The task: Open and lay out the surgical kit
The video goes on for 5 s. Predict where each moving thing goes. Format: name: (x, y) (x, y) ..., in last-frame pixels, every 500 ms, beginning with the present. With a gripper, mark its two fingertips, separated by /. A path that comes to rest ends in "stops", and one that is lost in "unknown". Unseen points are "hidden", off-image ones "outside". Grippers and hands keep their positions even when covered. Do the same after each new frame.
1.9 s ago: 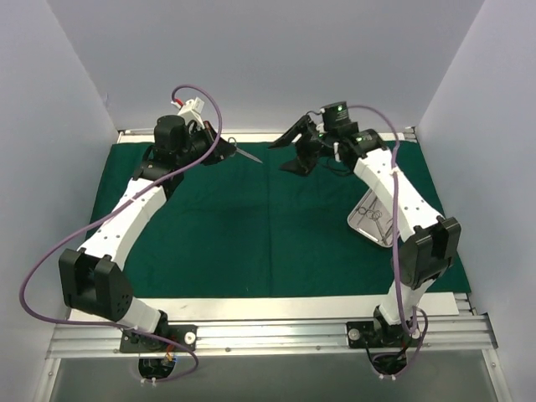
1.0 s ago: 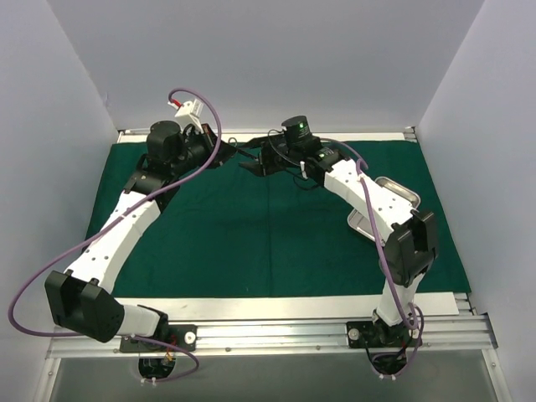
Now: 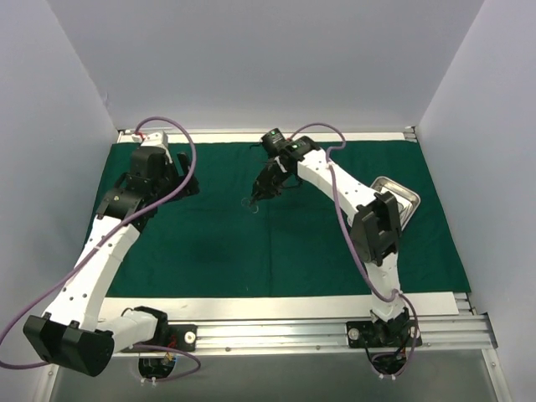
slim steel scissors: (255, 198) (249, 230) (249, 245) (249, 249) stops
left gripper: (184, 154)/(198, 189) (175, 173)/(191, 207) (173, 177)/(191, 212) (176, 178)/(193, 213) (181, 178)/(199, 213) (199, 167)/(213, 202) (209, 164)/(221, 199) (208, 162)/(220, 196) stops
right gripper: (253, 197)/(255, 199) (247, 229)/(251, 230) (247, 244)/(250, 244) (245, 249)/(253, 249) (248, 218)/(271, 219) (355, 194)/(373, 202) (377, 198)/(394, 206) (374, 204)/(388, 210) (373, 210)/(382, 214) stops

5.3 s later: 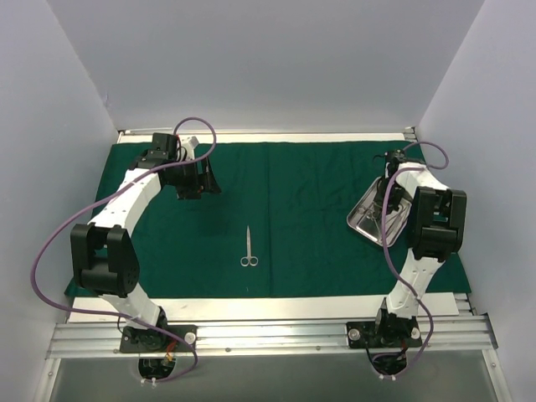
steel ring-handled forceps: (373, 206) (350, 198) (321, 189) (305, 185) (301, 189) (296, 191) (291, 192) (266, 215) (235, 242) stops
left gripper: (207, 157)/(221, 192) (227, 151)/(241, 186) (254, 143)/(267, 178) (278, 144)/(289, 179) (291, 153)/(299, 184) (293, 163)/(297, 182) (289, 178)/(292, 185) (265, 208)/(268, 211) (234, 239)/(237, 240) stops
right gripper: (374, 212)/(379, 214) (356, 206)/(360, 207) (332, 199)/(335, 200) (317, 197)/(320, 198) (313, 201)/(316, 202) (307, 203)/(311, 204) (299, 202)/(308, 203) (309, 200)/(330, 201) (336, 198)/(361, 200) (341, 198)/(366, 201) (342, 199)/(367, 201)

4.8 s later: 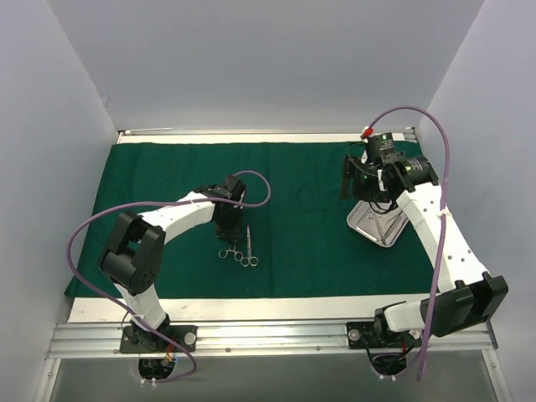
left gripper: (232, 241)/(235, 242) (231, 243)/(234, 244) (229, 245)/(233, 246) (229, 246)/(234, 247) (226, 248)/(235, 248) (222, 247)/(232, 248) (217, 246)/(229, 247) (217, 215)/(227, 231) (210, 182)/(219, 213) stops
right gripper: (343, 199)/(368, 201) (341, 199)/(367, 201) (340, 199)/(365, 201) (339, 199)/(364, 202) (339, 199)/(364, 202) (338, 199)/(363, 202) (338, 200)/(363, 202) (359, 202)/(380, 209) (375, 209)/(393, 219) (369, 216)/(380, 220) (368, 218)/(375, 220)

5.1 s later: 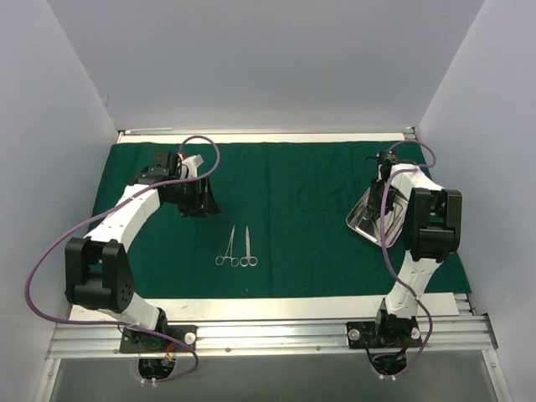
broad-bladed steel scissors: (376, 224) (372, 224) (372, 224) (370, 221) (371, 218) (371, 218) (374, 215) (373, 212) (372, 208) (361, 196) (299, 210)
left gripper: (209, 178)/(221, 212) (207, 174)/(222, 208) (204, 173)/(220, 207) (202, 172)/(219, 205) (202, 172)/(219, 205) (201, 171)/(219, 205) (200, 170)/(219, 204) (200, 170)/(219, 203) (202, 170)/(222, 204) (212, 169)/(233, 204) (222, 161)/(246, 193)
right gripper: (368, 218)/(374, 219) (372, 206)/(384, 211) (367, 226)/(384, 233) (368, 226)/(383, 233) (369, 212)/(385, 219) (365, 213)/(378, 219) (371, 213)/(377, 216) (372, 209)/(377, 211) (371, 206)/(375, 207) (359, 202)/(363, 203) (299, 216)/(304, 215)

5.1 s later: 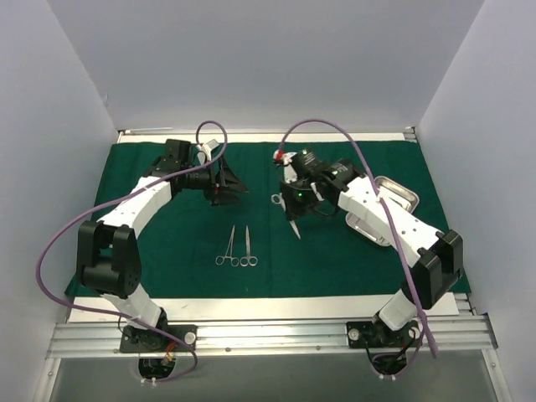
broad-bladed steel scissors: (287, 213) (267, 244) (259, 265) (259, 265) (259, 265) (259, 265) (258, 264) (259, 256) (261, 249) stops
left gripper: (224, 159)/(249, 191) (238, 175)/(255, 209) (221, 179)/(244, 213) (198, 182)/(219, 214) (188, 184)/(209, 216) (189, 187)/(210, 219) (190, 188)/(211, 219) (192, 188)/(213, 219) (206, 184)/(228, 217) (221, 183)/(243, 217) (239, 201)/(253, 229)
right gripper: (288, 219)/(293, 218) (275, 246)/(282, 244) (278, 252)/(290, 249) (258, 254)/(278, 252) (246, 266)/(267, 266) (251, 273)/(262, 273) (254, 273)/(260, 273) (258, 265)/(263, 265) (265, 259)/(270, 258) (272, 254)/(276, 252) (273, 256)/(277, 254)

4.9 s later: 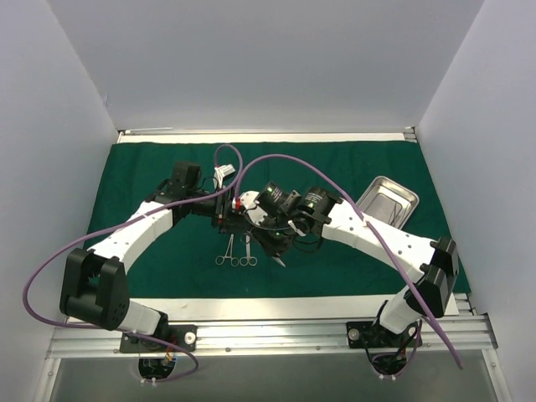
broad-bladed steel scissors: (262, 246) (264, 247) (251, 183) (247, 159) (247, 157) (258, 160) (268, 185) (266, 218) (265, 240) (265, 244) (265, 246)
left gripper: (237, 197)/(253, 229) (249, 225)/(254, 234) (243, 176)/(243, 180) (241, 156)/(240, 159) (242, 153)/(241, 156) (221, 151)/(237, 169) (197, 156)/(221, 184) (194, 162)/(216, 193) (192, 167)/(212, 201) (193, 170)/(212, 204) (193, 172)/(212, 206)
right gripper: (272, 255)/(276, 254) (275, 257)/(280, 255) (277, 178)/(296, 188) (259, 149)/(268, 171) (249, 148)/(251, 168) (257, 153)/(260, 162) (267, 179)/(271, 182) (265, 213)/(268, 214) (263, 237)/(267, 237) (263, 241)/(267, 241) (262, 244)/(268, 244)

